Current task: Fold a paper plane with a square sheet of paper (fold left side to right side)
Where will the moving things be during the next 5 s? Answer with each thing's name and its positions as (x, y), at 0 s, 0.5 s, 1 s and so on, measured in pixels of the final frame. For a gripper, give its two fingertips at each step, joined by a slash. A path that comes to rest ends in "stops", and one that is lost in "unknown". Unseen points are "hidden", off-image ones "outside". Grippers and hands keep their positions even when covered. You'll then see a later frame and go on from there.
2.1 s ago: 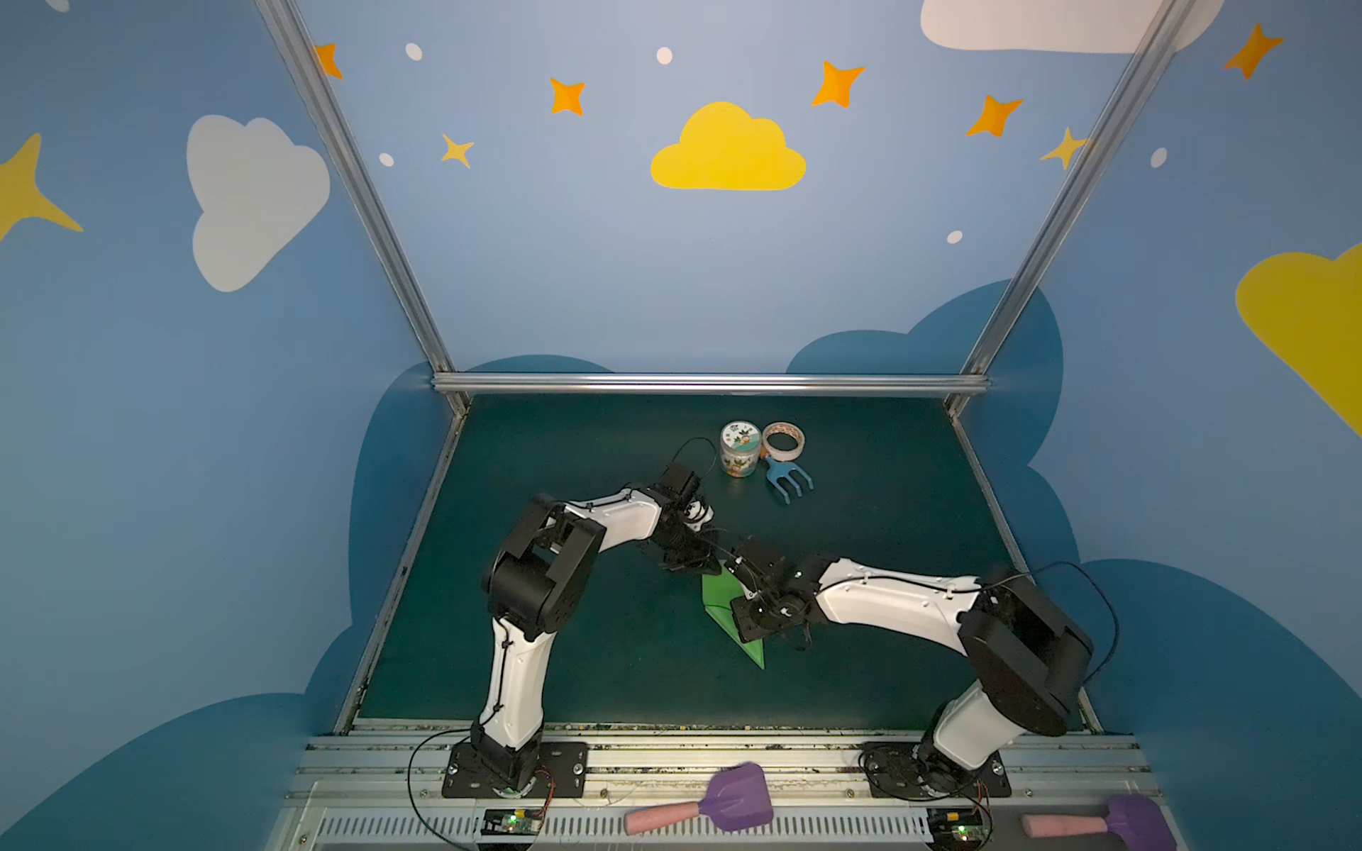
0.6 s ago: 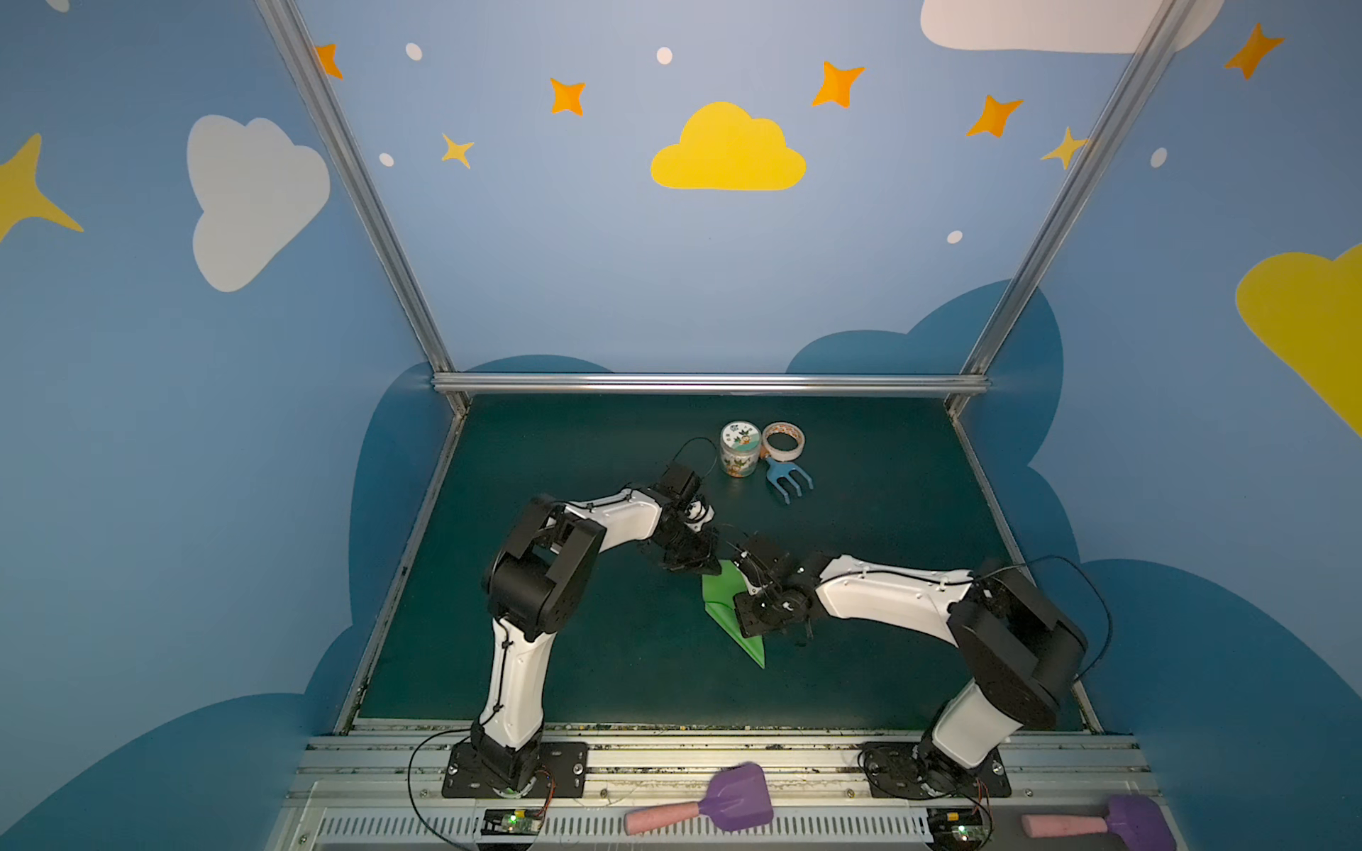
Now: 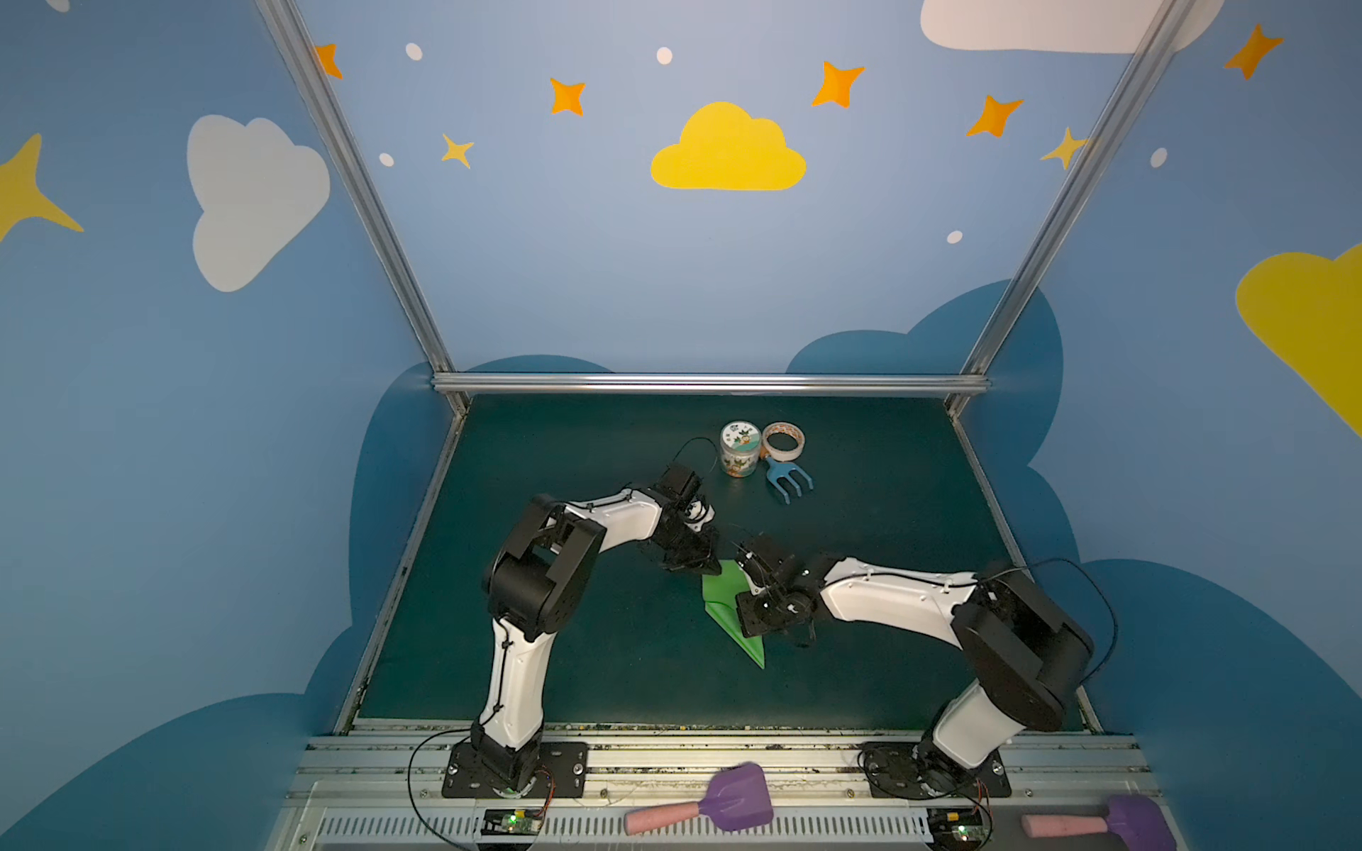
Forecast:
left gripper: (717, 570)/(709, 572) (719, 549)/(711, 555) (724, 574)/(716, 581) (728, 599)/(721, 606) (732, 623)/(726, 632) (721, 615)/(715, 623) (699, 597)/(693, 606) (698, 595)/(692, 605) (715, 609)/(709, 616) (726, 617)/(719, 623) (726, 617)/(719, 623)

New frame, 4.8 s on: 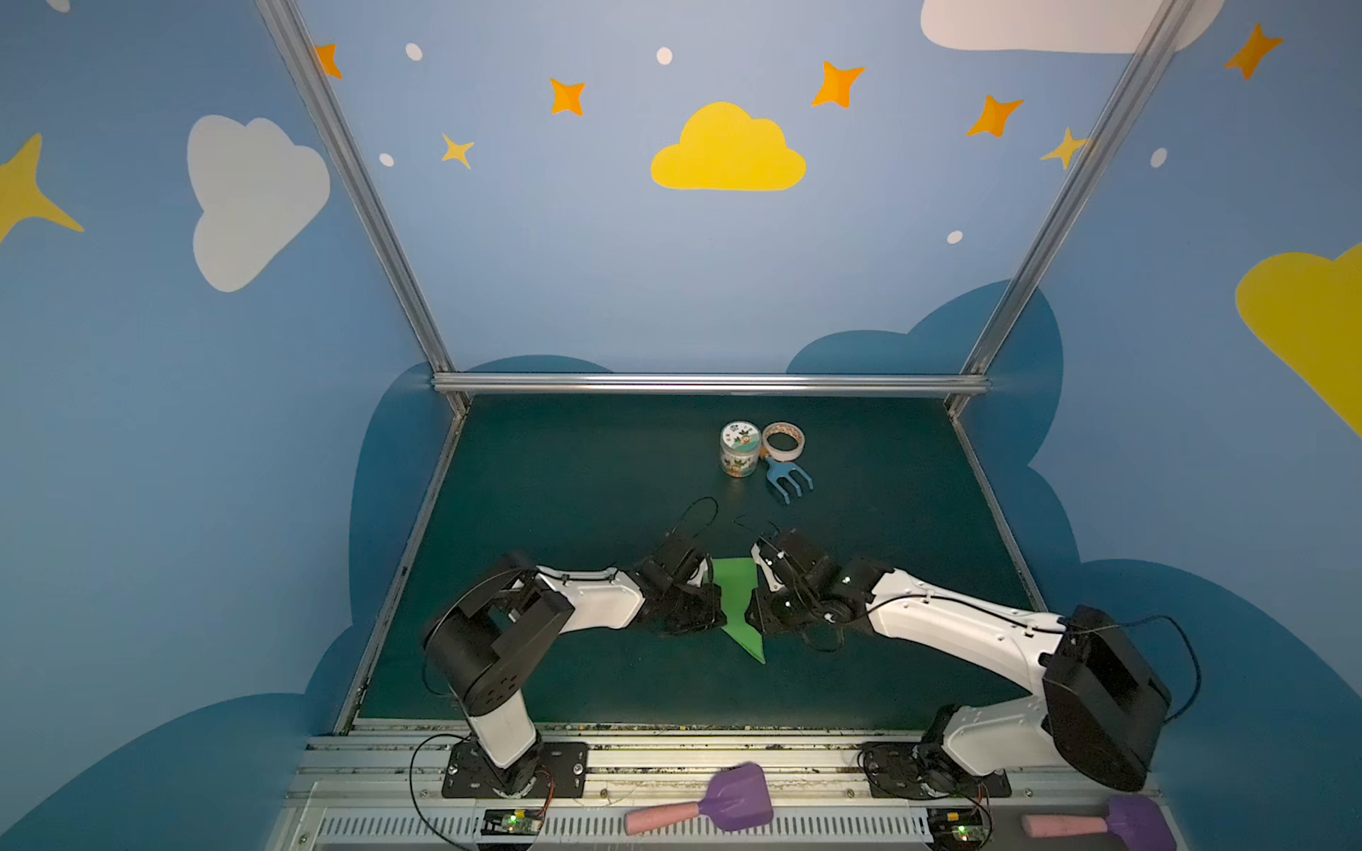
right gripper: (747, 613)/(760, 632) (728, 615)/(738, 643) (732, 618)/(742, 646) (736, 621)/(746, 650) (749, 632)/(758, 664) (762, 651)/(770, 681) (804, 674)/(813, 702) (762, 633)/(767, 664) stops

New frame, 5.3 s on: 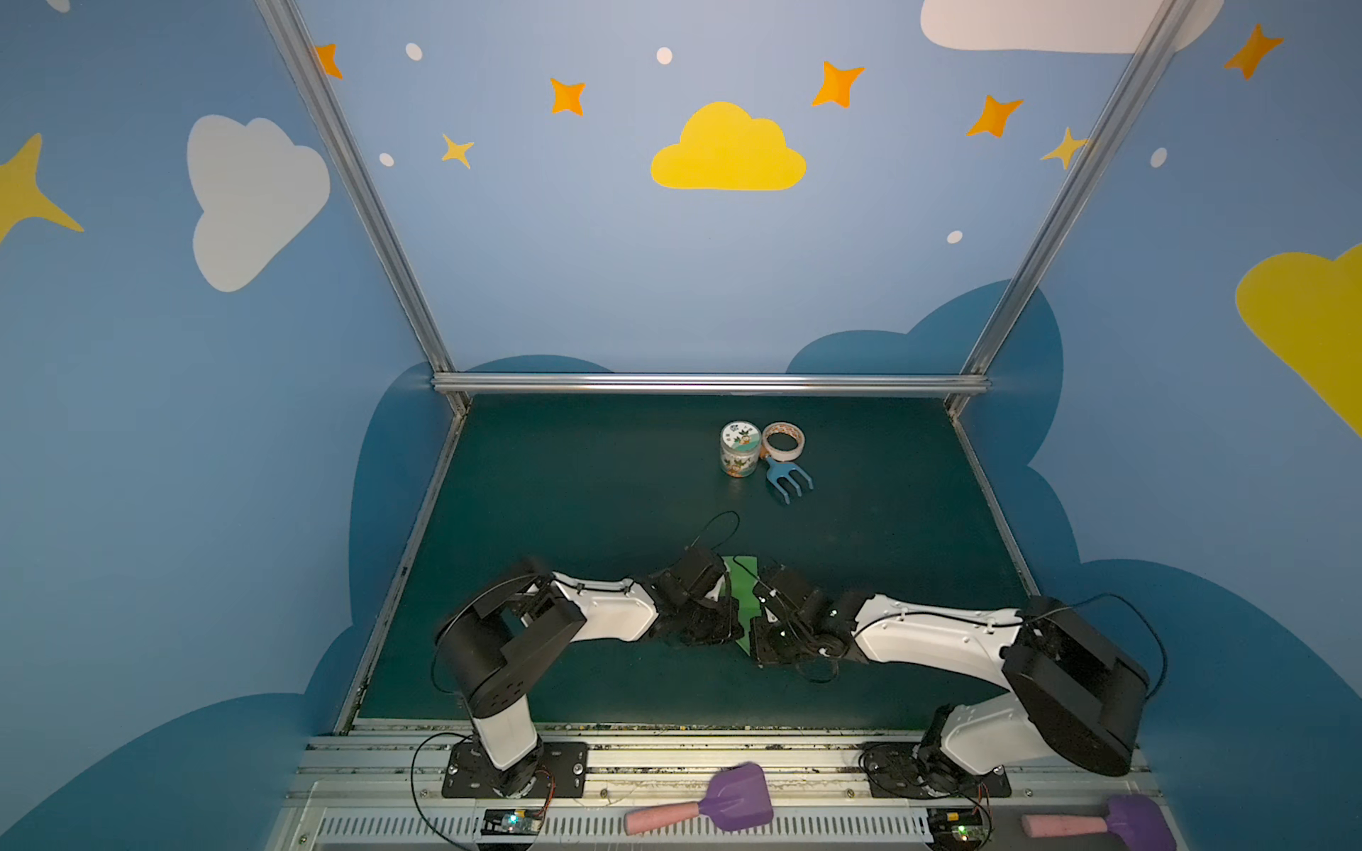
left gripper: (743, 630)/(734, 638) (726, 618)/(719, 627) (693, 600)/(687, 610) (689, 598)/(683, 608) (706, 605)/(700, 614) (723, 612)/(717, 621) (730, 615)/(723, 623) (730, 615)/(723, 623) (733, 602)/(724, 613) (721, 581)/(709, 599) (694, 581)/(684, 603)
right gripper: (753, 632)/(760, 664) (753, 632)/(760, 664) (753, 632)/(760, 664) (751, 628)/(757, 659) (746, 621)/(753, 651) (742, 613)/(749, 644) (747, 622)/(753, 651) (758, 640)/(764, 670) (783, 642)/(789, 671) (795, 610)/(802, 637) (761, 572)/(768, 594)

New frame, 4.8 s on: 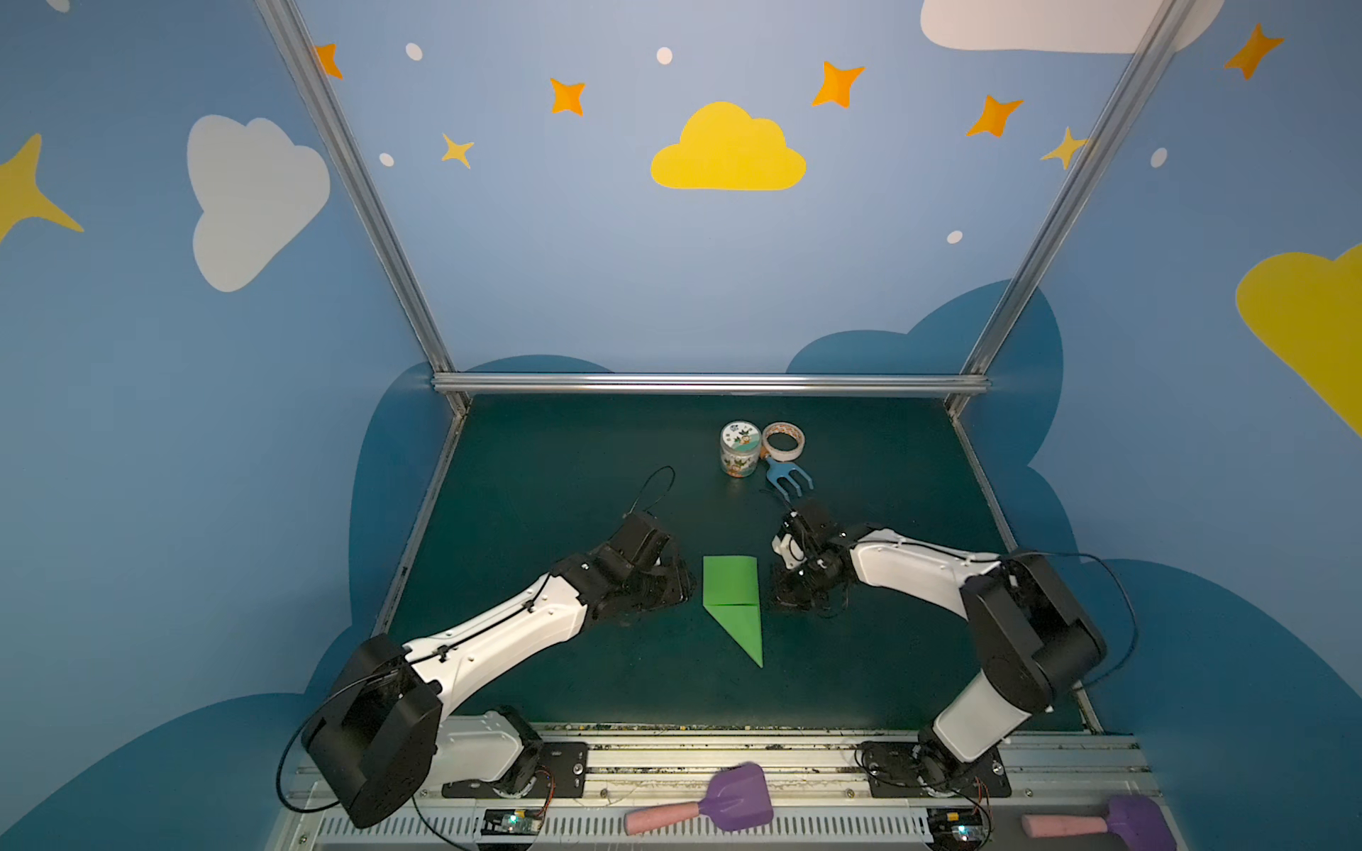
green folded paper: (736, 600) (717, 596) (717, 596) (717, 596) (717, 596) (717, 596) (717, 596) (719, 596) (719, 596) (719, 600) (711, 611)
right gripper: (773, 583)/(779, 606) (743, 555)/(751, 577) (749, 579)/(760, 600) (741, 585)/(745, 608) (742, 579)/(749, 601) (744, 573)/(754, 594) (745, 570)/(756, 591) (745, 570)/(753, 591) (745, 570)/(751, 594) (734, 581)/(741, 598) (717, 617)/(734, 645)

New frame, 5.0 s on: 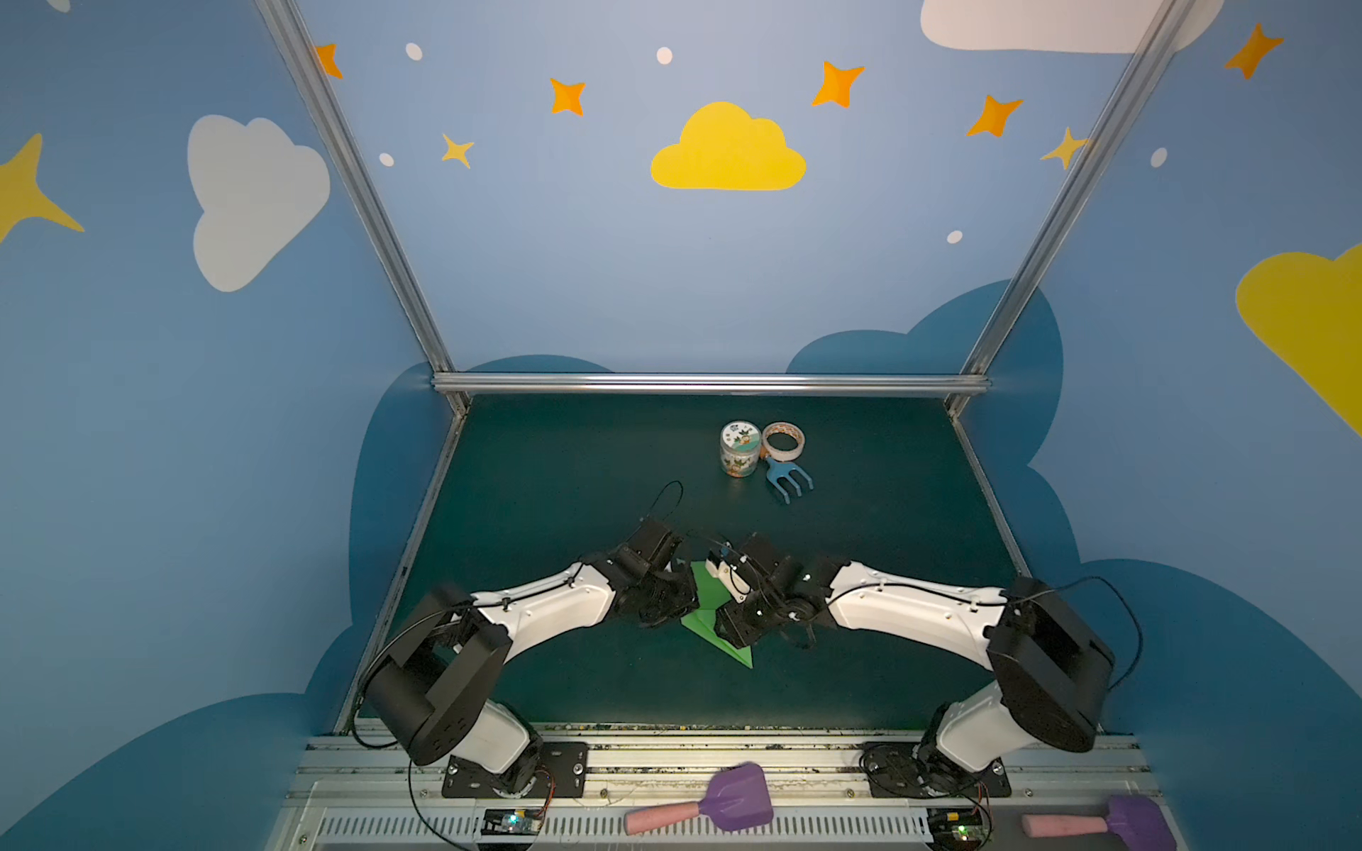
right gripper: (717, 617)/(734, 645) (704, 625)/(719, 651) (706, 629)/(722, 654) (706, 634)/(723, 660) (705, 640)/(722, 667) (707, 642)/(723, 670) (711, 641)/(727, 670) (715, 640)/(730, 670) (726, 636)/(736, 653) stops

